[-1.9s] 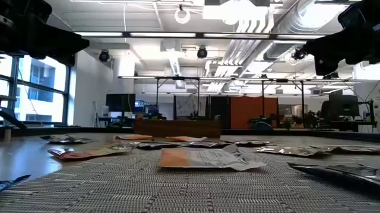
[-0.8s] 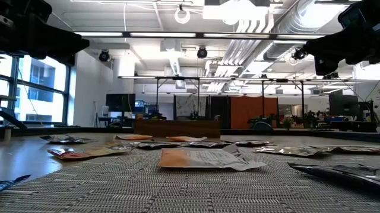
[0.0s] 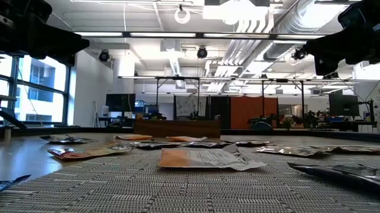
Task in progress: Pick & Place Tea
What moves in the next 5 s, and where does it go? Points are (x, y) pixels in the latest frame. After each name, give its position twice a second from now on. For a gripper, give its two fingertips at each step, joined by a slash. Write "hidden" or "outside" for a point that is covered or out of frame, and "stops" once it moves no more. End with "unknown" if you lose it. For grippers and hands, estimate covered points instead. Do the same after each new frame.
robot's left gripper: (88, 45)/(80, 40) (88, 45)/(81, 40) (88, 45)/(80, 41) (88, 45)/(80, 40) (88, 45)/(80, 40) (88, 41)/(81, 36) (87, 45)/(80, 41) (92, 31)/(86, 25) (100, 32)/(99, 26) (107, 46)/(110, 42) (110, 48)/(113, 45)
robot's right gripper: (306, 46)/(303, 48) (306, 45)/(303, 48) (306, 45)/(303, 48) (306, 45)/(303, 48) (305, 45)/(302, 47) (297, 30)/(296, 32) (294, 37)/(294, 39) (292, 37)/(291, 42) (253, 59)/(256, 65) (196, 109)/(203, 111) (195, 141)/(202, 141)

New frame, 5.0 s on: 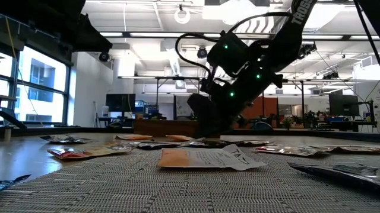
orange and white tea packet: (185, 138) (191, 110) (196, 92) (202, 110) (205, 120) stops
robot's left gripper: (110, 48)/(113, 45) (110, 49)/(112, 45) (110, 49)/(112, 46) (109, 50)/(112, 46) (110, 50)/(112, 46) (109, 55)/(111, 51) (101, 113)/(107, 111) (110, 135)/(116, 133) (111, 137)/(116, 135) (113, 137)/(114, 136) (122, 131)/(123, 131)
robot's right gripper: (195, 141)/(202, 141) (199, 131)/(200, 131) (204, 90)/(204, 90) (203, 106)/(203, 106) (201, 107)/(202, 102) (173, 91)/(175, 89) (153, 101)/(156, 101) (139, 137)/(144, 134) (141, 147)/(145, 144) (140, 150)/(144, 147) (141, 156)/(146, 153)

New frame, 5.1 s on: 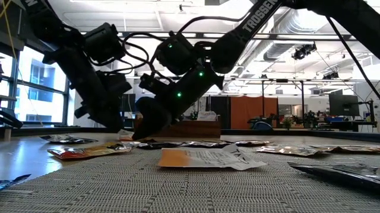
orange and white tea packet: (133, 135) (128, 135) (124, 136) (120, 137) (139, 130) (173, 117) (208, 104) (204, 119) (202, 124) stops
robot's left gripper: (121, 131)/(123, 131) (117, 134)/(125, 131) (121, 131)/(129, 126) (112, 137)/(121, 131) (123, 130)/(124, 130) (175, 82)/(175, 82) (203, 98)/(203, 98) (197, 106)/(199, 107) (191, 88)/(194, 89) (162, 55)/(163, 53) (148, 74)/(149, 71)
robot's right gripper: (142, 157)/(146, 154) (141, 159)/(146, 156) (141, 163)/(145, 160) (140, 162)/(144, 158) (146, 139)/(150, 136) (207, 93)/(209, 93) (238, 82)/(240, 83) (237, 80)/(239, 82) (234, 71)/(235, 74) (231, 47)/(228, 52) outside/(358, 34)

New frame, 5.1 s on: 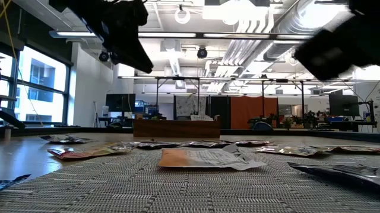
orange and white tea packet: hidden hidden hidden hidden hidden hidden (205, 113) (204, 116) (204, 120) (203, 123) (203, 123)
robot's left gripper: (151, 71)/(152, 67) (158, 63)/(160, 57) (156, 65)/(158, 59) (156, 65)/(158, 59) (156, 65)/(158, 60) (156, 66)/(158, 62) (148, 73)/(150, 72) (147, 73)/(150, 72) (147, 75)/(149, 72) (143, 88)/(145, 82) (145, 81)/(146, 73)
robot's right gripper: outside outside outside outside outside (226, 59)/(226, 59) (208, 95)/(208, 95) (208, 110)/(211, 109) (197, 70)/(201, 70) (207, 87)/(205, 94) (227, 149)/(224, 148)

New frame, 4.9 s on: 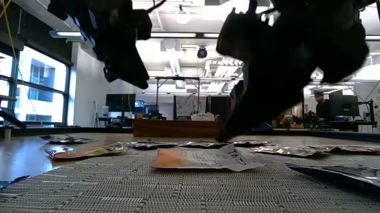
orange and white tea packet: (207, 159) (205, 162) (204, 139) (203, 117) (202, 95) (209, 103) (210, 105) (210, 106) (206, 106) (206, 111) (202, 118)
robot's left gripper: (146, 86)/(147, 79) (141, 78)/(141, 69) (141, 79)/(141, 70) (137, 78)/(137, 70) (127, 66)/(127, 62) (113, 51)/(115, 49) (101, 53)/(104, 53) stops
robot's right gripper: (223, 140)/(220, 141) (230, 152)/(230, 157) (246, 164)/(242, 165) (218, 96)/(218, 96) (204, 79)/(204, 79) (210, 93)/(210, 93) (206, 91)/(206, 91) (204, 75)/(204, 75) (204, 89)/(204, 89) (205, 102)/(205, 102) (198, 104)/(196, 101)

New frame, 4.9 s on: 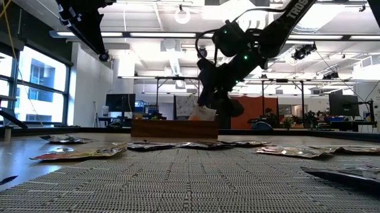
orange and white tea packet: hidden hidden hidden hidden hidden hidden hidden hidden hidden (92, 145) (102, 148)
robot's left gripper: (102, 53)/(105, 53) (102, 52)/(105, 53) (103, 52)/(107, 52) (103, 52)/(107, 52) (84, 74)/(78, 68) outside outside (12, 152)/(4, 151) (107, 123)/(101, 124) (93, 131)/(89, 135) (100, 143)/(98, 146)
robot's right gripper: (198, 105)/(197, 103) (190, 101)/(188, 96) (192, 115)/(192, 115) (193, 104)/(193, 104) (183, 47)/(183, 47) (184, 39)/(184, 39) (183, 15)/(183, 14) outside (177, 0)/outside (181, 18)/(180, 18) (182, 29)/(181, 29)

